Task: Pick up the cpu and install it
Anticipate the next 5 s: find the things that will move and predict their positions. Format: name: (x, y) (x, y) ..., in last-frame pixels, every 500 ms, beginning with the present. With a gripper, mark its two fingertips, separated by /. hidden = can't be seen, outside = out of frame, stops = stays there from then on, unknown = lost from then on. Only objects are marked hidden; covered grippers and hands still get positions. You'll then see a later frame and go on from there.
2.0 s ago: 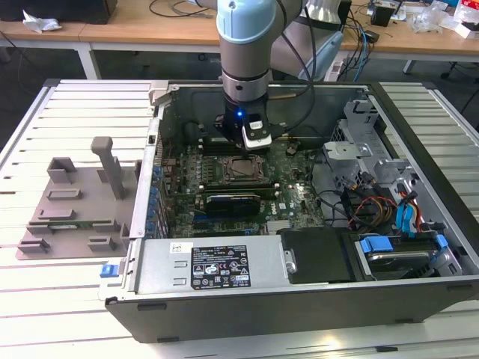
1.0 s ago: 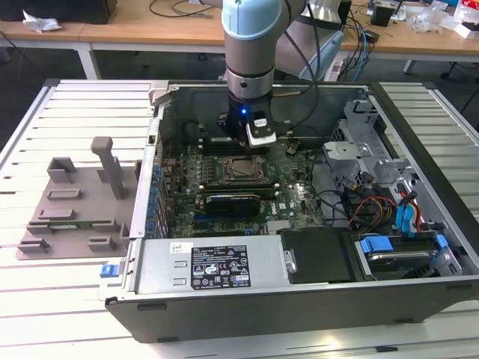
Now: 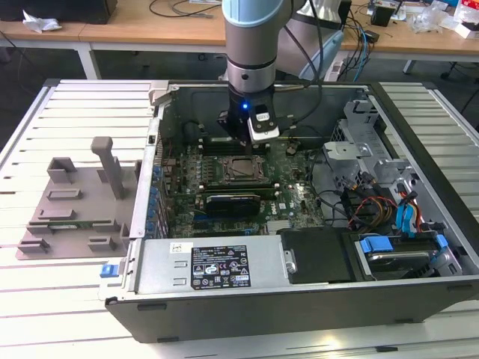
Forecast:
gripper: (251, 153)/(250, 153) (251, 160)/(251, 160) (249, 165)/(248, 165) (249, 165)/(248, 165) (248, 167)/(248, 167) (249, 165)/(248, 165) (246, 163)/(246, 163) (246, 162)/(245, 162) stops

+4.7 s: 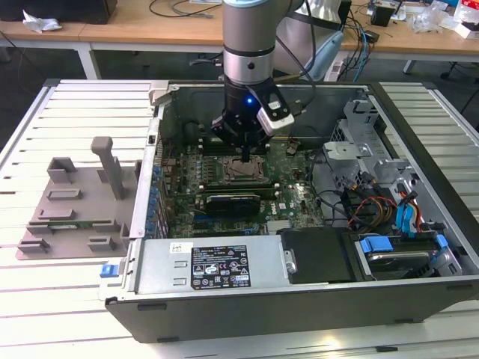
gripper: (246, 160)/(246, 160) (246, 157)/(246, 157) (246, 156)/(246, 156) (247, 154)/(246, 154) (247, 155)/(246, 155) (247, 158)/(247, 158) (247, 160)/(247, 160) (248, 164)/(248, 164) (248, 170)/(248, 170) stops

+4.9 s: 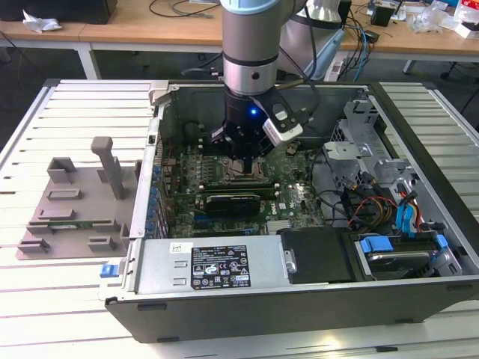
gripper: (248, 172)/(247, 172) (247, 172)/(246, 172) (244, 173)/(244, 173) (244, 173)/(244, 173) (244, 173)/(243, 174) (242, 174)/(242, 174) (242, 174)/(242, 174) (242, 174)/(242, 174) (240, 174)/(240, 174) (237, 175)/(237, 175) (235, 177)/(235, 177)

